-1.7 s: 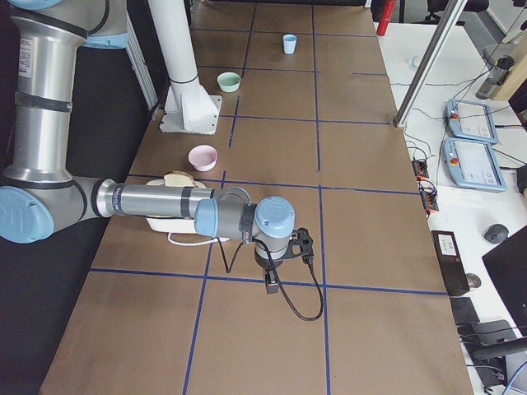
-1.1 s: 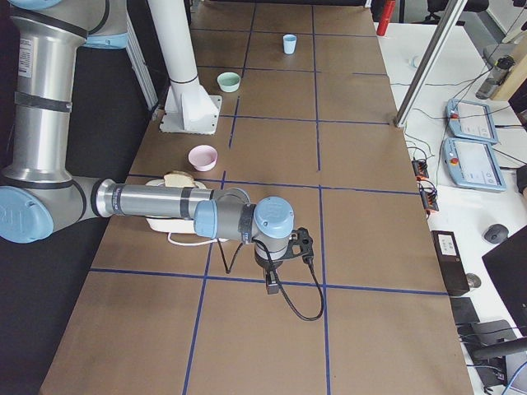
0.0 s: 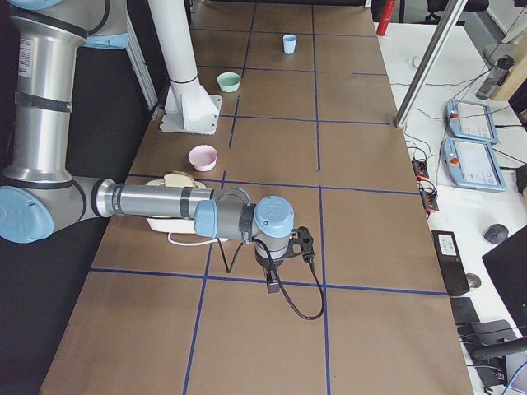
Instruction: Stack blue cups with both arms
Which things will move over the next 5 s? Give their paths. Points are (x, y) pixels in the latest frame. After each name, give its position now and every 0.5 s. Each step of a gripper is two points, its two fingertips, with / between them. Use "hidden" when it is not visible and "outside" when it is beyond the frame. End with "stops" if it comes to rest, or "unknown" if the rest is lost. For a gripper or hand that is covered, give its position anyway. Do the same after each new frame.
light blue cup: (289, 44) (289, 44) (289, 44) (289, 44) (289, 44) (289, 45) (292, 55) (296, 65) (299, 76) (295, 91) (290, 107)
right gripper: outside (291, 10)/(291, 7) (290, 19)/(290, 16) (288, 35)/(288, 31) (289, 38)/(289, 34) (290, 41)/(290, 37) (293, 51)/(293, 47) (296, 61)/(296, 57) (299, 71)/(299, 67) (295, 86)/(295, 82) (290, 102)/(290, 98)

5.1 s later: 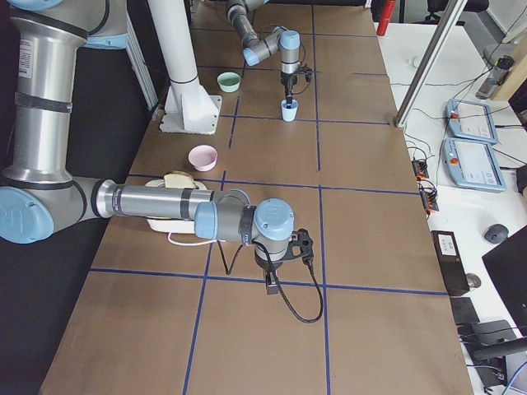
light blue cup: hidden hidden hidden hidden hidden hidden (280, 216) (280, 216) (280, 216) (281, 212) (290, 183)
left gripper: (273, 294)/(272, 290) (273, 293)/(272, 289) (273, 293)/(272, 289) (278, 288)/(277, 283) (282, 280)/(281, 276) (284, 260)/(283, 254) (286, 240)/(285, 232) (285, 232)/(284, 223) (283, 231)/(282, 223) (282, 226)/(282, 218) (290, 194)/(290, 188)
right gripper: (289, 105)/(289, 101) (292, 90)/(292, 85) (294, 75)/(294, 71) outside outside outside outside outside outside outside outside

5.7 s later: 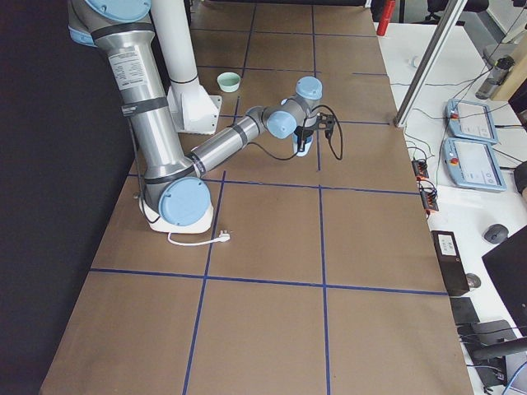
light blue cup: (302, 144) (294, 114) (289, 94) (291, 95) (290, 105) stops
left gripper: (301, 152)/(301, 148) (291, 121)/(292, 117) (285, 101)/(286, 97) (286, 102)/(288, 98) (284, 103)/(289, 96) (298, 136)/(302, 129) (315, 173)/(318, 167) (316, 211)/(318, 206) (292, 249)/(293, 245) (267, 287)/(267, 283) (264, 292)/(264, 288)

